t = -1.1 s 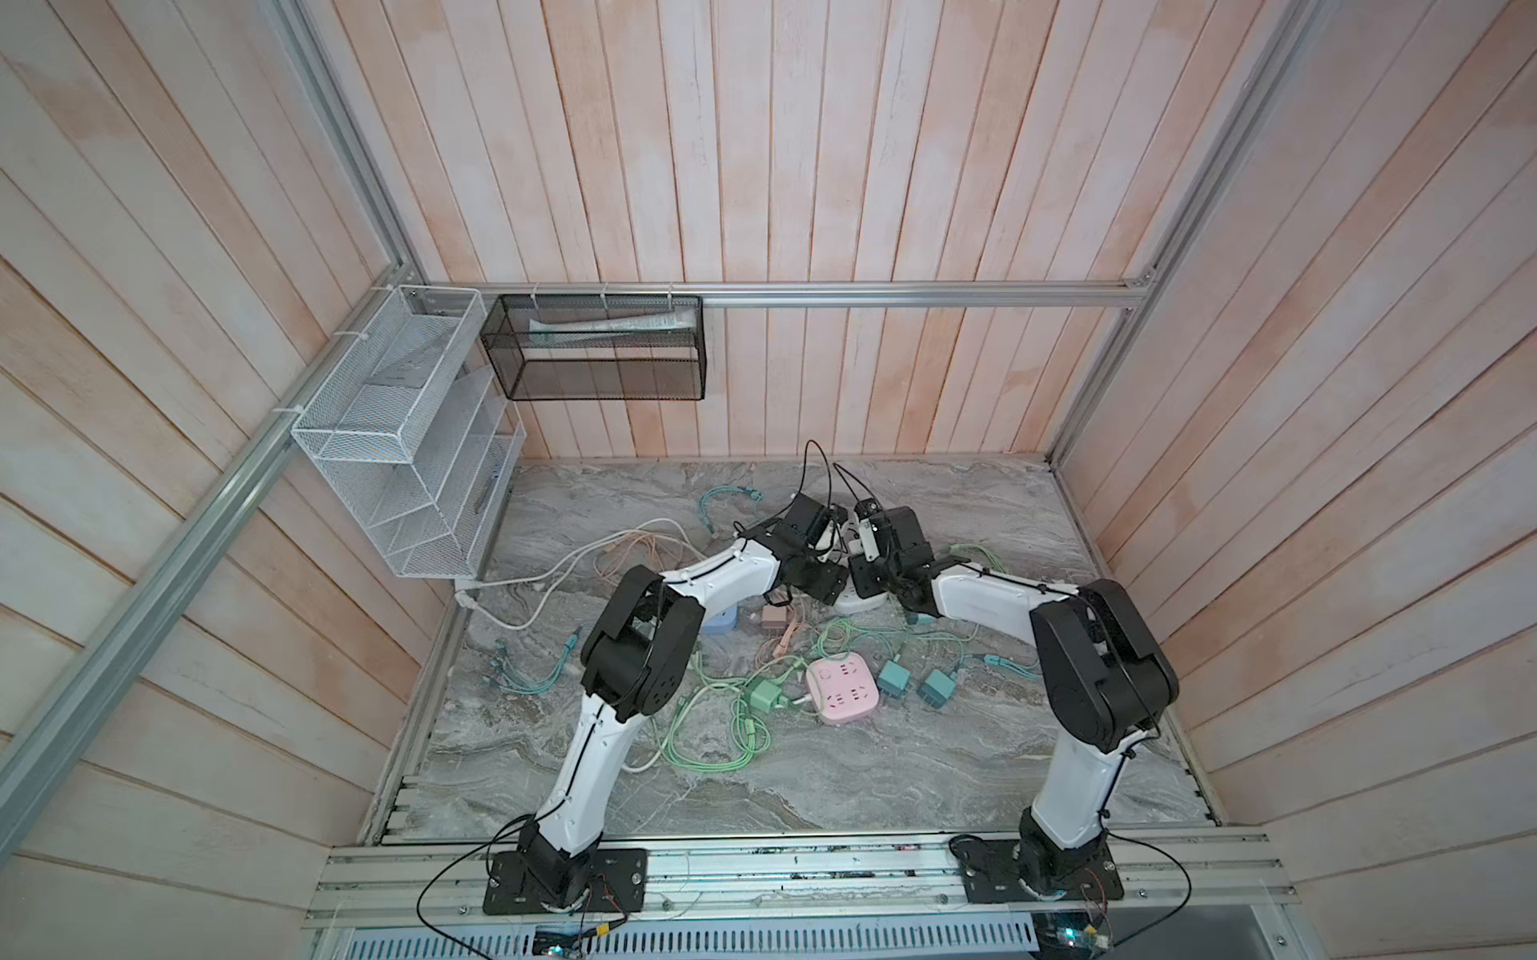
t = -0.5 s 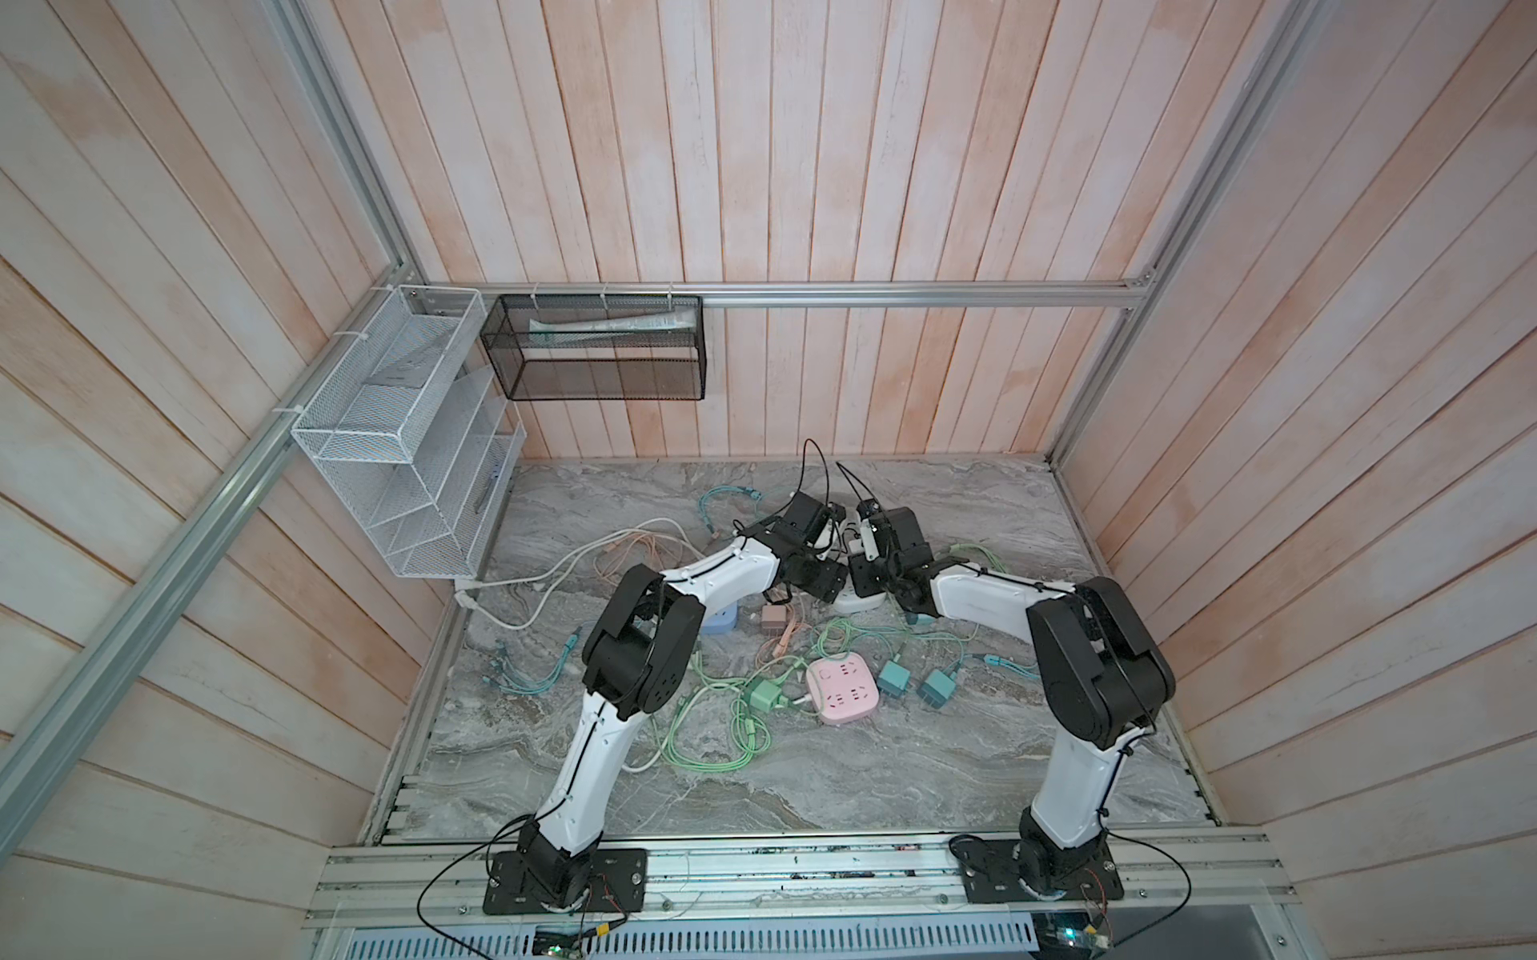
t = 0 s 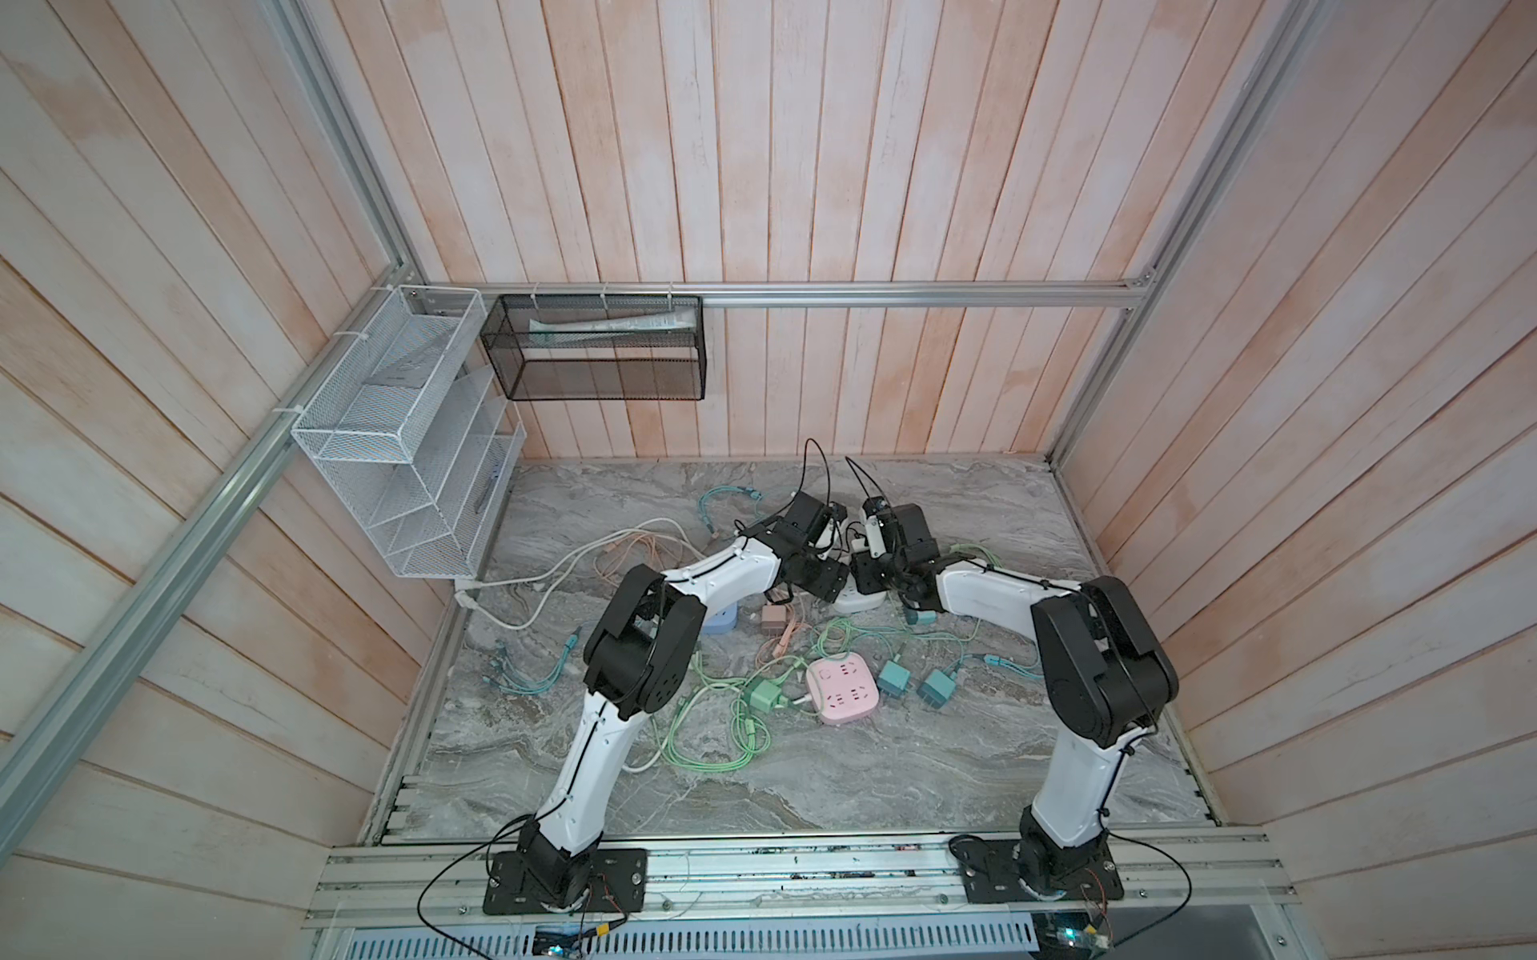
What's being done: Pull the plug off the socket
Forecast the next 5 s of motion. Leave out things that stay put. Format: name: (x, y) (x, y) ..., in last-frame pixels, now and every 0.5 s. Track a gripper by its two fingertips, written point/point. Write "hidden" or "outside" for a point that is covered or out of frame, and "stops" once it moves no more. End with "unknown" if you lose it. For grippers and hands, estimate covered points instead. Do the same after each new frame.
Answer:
white plug adapter with black cord: (860, 574) (857, 574) (860, 573) (860, 570) (867, 565) (891, 556) (904, 564) stops
robot's right gripper: (851, 566)/(875, 560) (851, 566)/(876, 560) (852, 565)/(876, 560) (851, 562)/(876, 557) (860, 548)/(885, 543) (877, 547)/(902, 545) (896, 569)/(920, 570) (894, 578)/(918, 580) (896, 580)/(919, 583) (893, 580)/(929, 585) (898, 574)/(938, 580)

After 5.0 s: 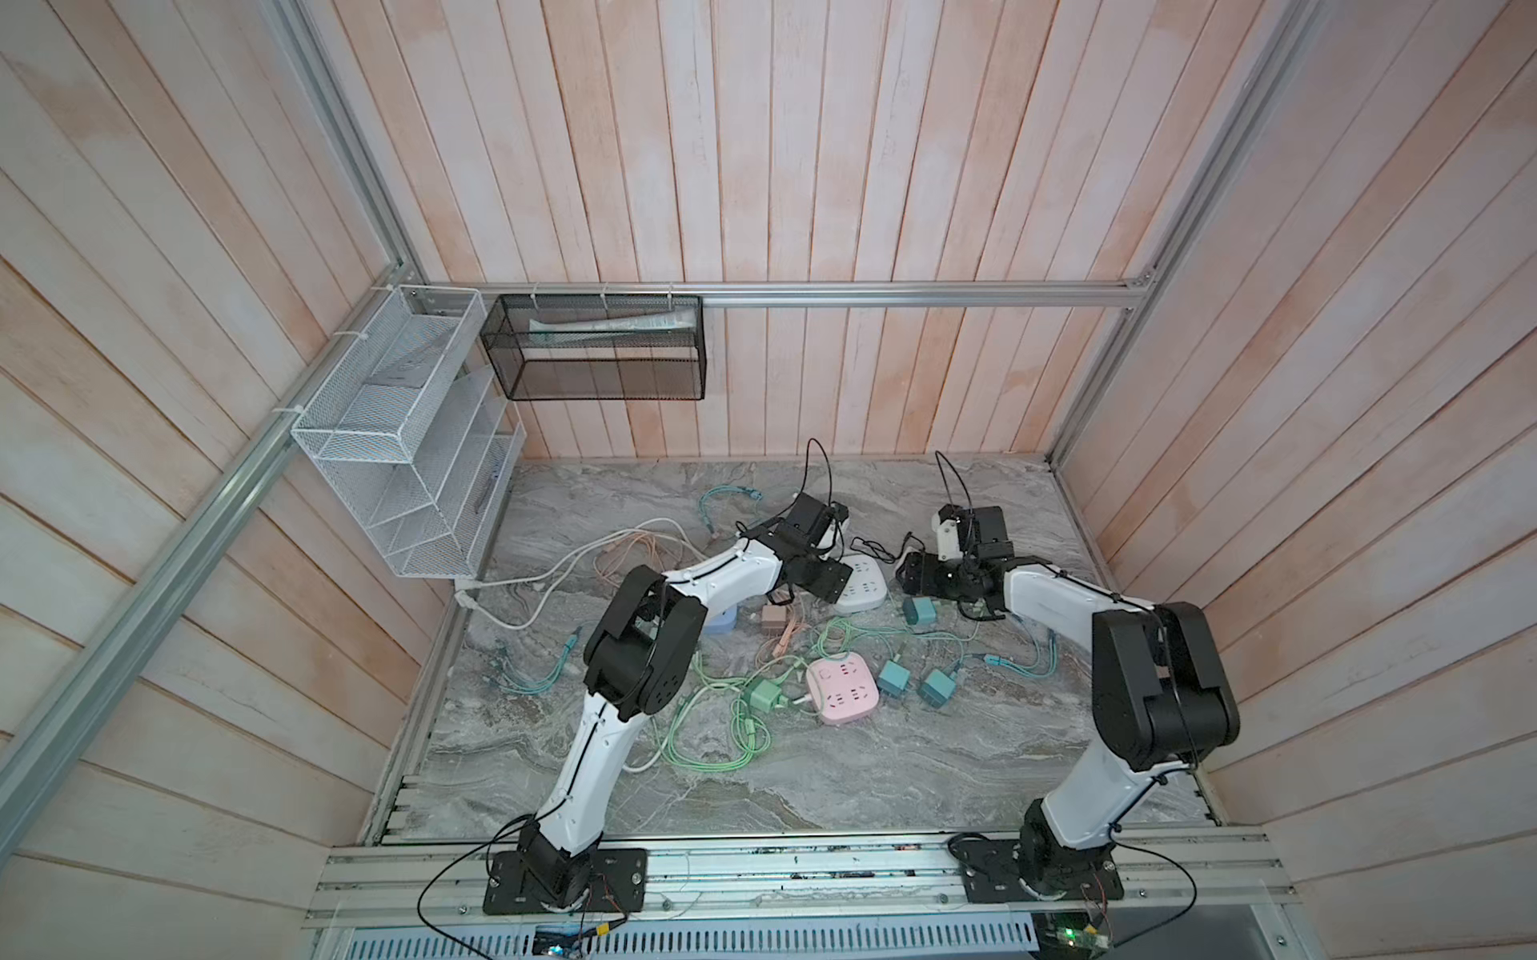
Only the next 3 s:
robot's left gripper: (807, 565)/(844, 585) (797, 562)/(842, 587) (783, 536)/(833, 561) (700, 541)/(756, 548) (580, 561)/(640, 546) (543, 594)/(602, 576) (560, 579)/(618, 573)
robot's right gripper: (898, 574)/(938, 580) (948, 562)/(998, 567) (998, 595)/(1057, 608) (988, 587)/(1046, 597) stops

